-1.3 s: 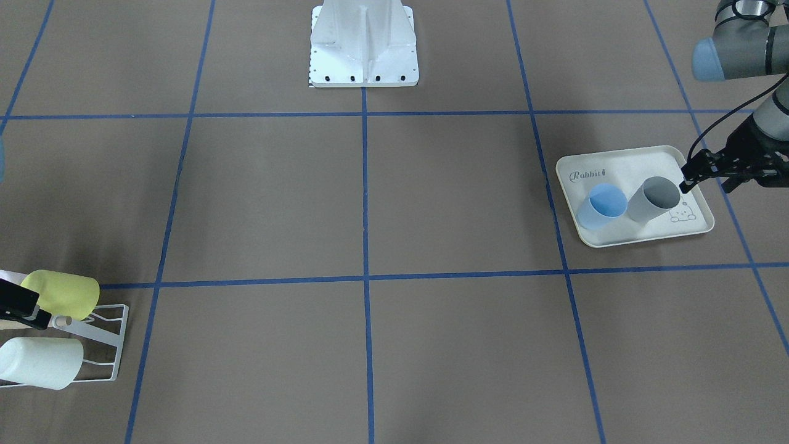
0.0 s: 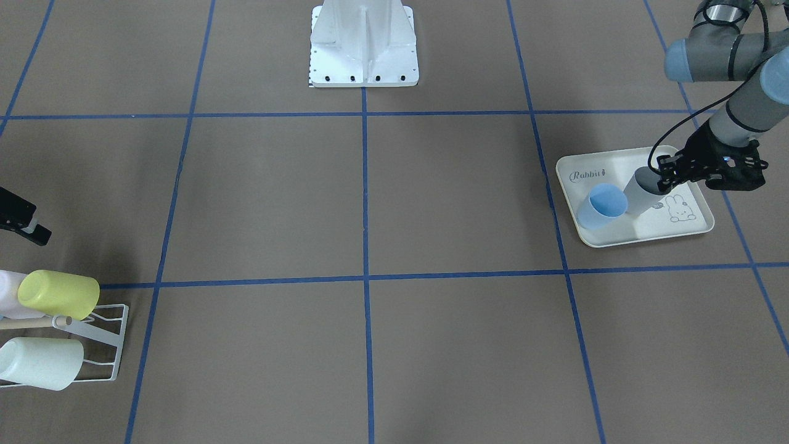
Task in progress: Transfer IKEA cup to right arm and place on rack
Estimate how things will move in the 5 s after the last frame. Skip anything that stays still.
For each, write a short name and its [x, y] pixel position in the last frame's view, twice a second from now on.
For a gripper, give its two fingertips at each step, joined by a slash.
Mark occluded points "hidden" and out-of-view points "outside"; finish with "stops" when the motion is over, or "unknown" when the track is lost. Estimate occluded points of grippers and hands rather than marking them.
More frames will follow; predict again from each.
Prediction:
grey cup: [645, 192] [644, 181] [642, 169] [641, 158] [566, 125] [484, 91] [411, 59] [396, 45] [383, 33] stops
robot's left gripper: [667, 189]/[659, 189] [675, 187]/[673, 187] [696, 165]/[694, 164] [664, 151]/[663, 151] [559, 134]/[559, 134] [438, 94]/[438, 94] [416, 65]/[417, 64] [399, 45]/[400, 44] [389, 37]/[389, 37] stops
robot's right gripper: [47, 239]/outside [49, 238]/outside [76, 231]/[25, 241] [149, 185]/[104, 195] [211, 149]/[180, 168] [278, 101]/[259, 132] [318, 37]/[312, 82] [347, 21]/[344, 69] [356, 15]/[353, 65] [363, 15]/[359, 61] [367, 18]/[364, 54]

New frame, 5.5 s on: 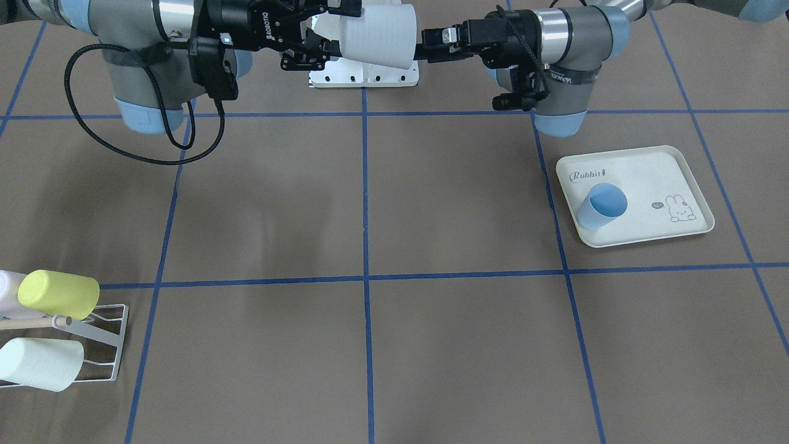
grey cup: [378, 35] [271, 124] [163, 213] [55, 303] hidden hidden hidden hidden hidden hidden hidden
robot's left gripper: [404, 54]/[423, 40] [473, 140]/[484, 126] [585, 211]/[576, 205] [643, 239]/[625, 240] [663, 246]/[642, 247] [666, 240]/[644, 240] [666, 234]/[644, 232] [666, 233]/[645, 232] stops
robot's right gripper: [360, 15]/[358, 52] [310, 77]/[304, 115] [214, 194]/[193, 220] [68, 274]/[31, 289] outside outside outside outside outside outside outside

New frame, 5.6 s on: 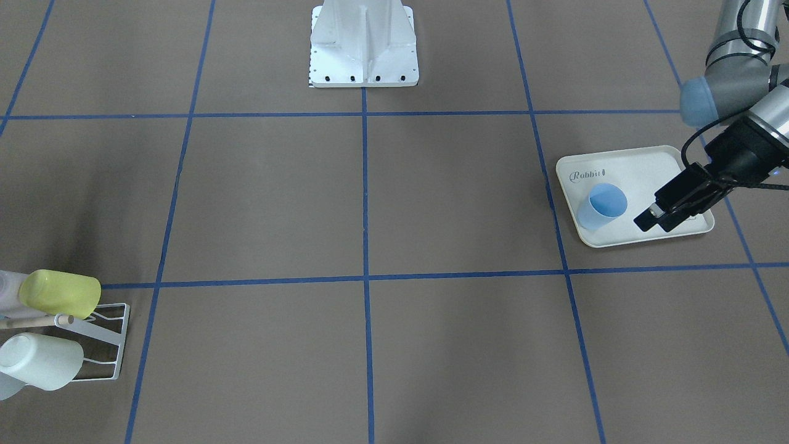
light blue cup: [602, 206] [602, 206] [602, 206] [602, 206] [601, 205] [601, 205] [588, 196] [570, 182] [552, 169] [515, 140] [467, 99]
robot's left gripper: [662, 228]/[640, 226] [652, 224]/[629, 225] [675, 220]/[638, 220] [678, 199]/[631, 203] [651, 196]/[607, 200] [629, 198]/[600, 200] [607, 192]/[606, 192] [618, 178]/[617, 178] [556, 167]/[555, 167] [444, 139]/[444, 138] [402, 96]/[402, 95]
robot's right gripper: outside outside outside outside outside [1, 338]/outside [2, 332]/outside [6, 324]/outside [104, 240]/[53, 247] [245, 156]/[210, 178] [335, 63]/[319, 103]

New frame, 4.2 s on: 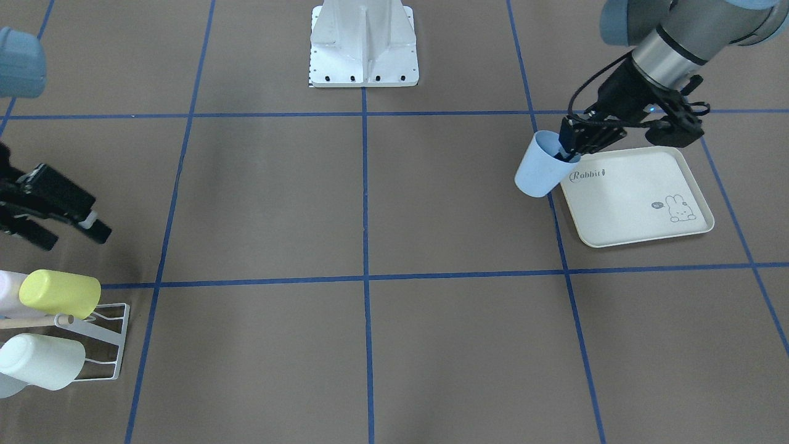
light blue cup: [545, 164] [496, 124] [447, 83] [398, 43] [390, 33] [385, 26] [380, 18] [377, 17] [362, 32] [290, 123] hidden
robot's left gripper: [506, 154]/[505, 154] [424, 126]/[424, 126] [393, 78]/[393, 77] [385, 47]/[386, 46] [377, 28]/[378, 28] [374, 21]/[375, 20] [372, 19]/[372, 19] [374, 28]/[384, 20] [416, 46]/[438, 33] [456, 102]/[477, 78] [507, 175]/[507, 149]
robot's right gripper: [165, 204]/[120, 215] [289, 120]/[261, 150] [345, 38]/[335, 82] [357, 12]/[350, 60] outside/[357, 50] outside/[362, 46] [372, 1]/[368, 41] [373, 2]/[368, 40] [359, 11]/[355, 51] [281, 111]/[273, 147] [154, 235]/[133, 262]

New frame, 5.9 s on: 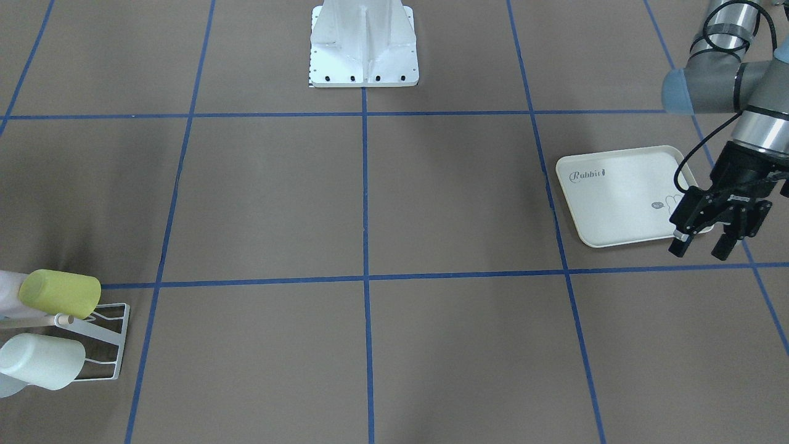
robot's left gripper: [715, 258]/[675, 255] [757, 248]/[706, 250] [755, 240]/[704, 242] [754, 239]/[703, 241] [753, 239]/[702, 240] [754, 238]/[702, 240] [761, 233]/[709, 233] outside/[753, 208] outside/[786, 178] outside/[779, 163] outside/[777, 160]

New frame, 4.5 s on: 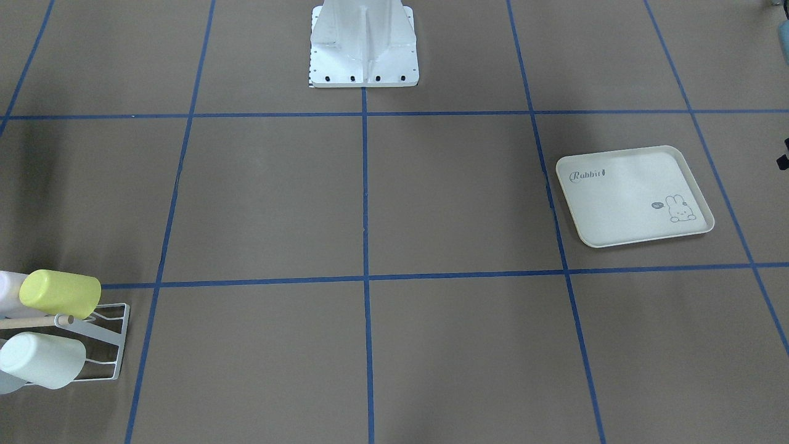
robot's left gripper: outside/[779, 163] outside/[777, 160] outside/[773, 161] outside/[772, 161] outside/[782, 161] outside/[785, 160] outside/[785, 160] outside outside stops

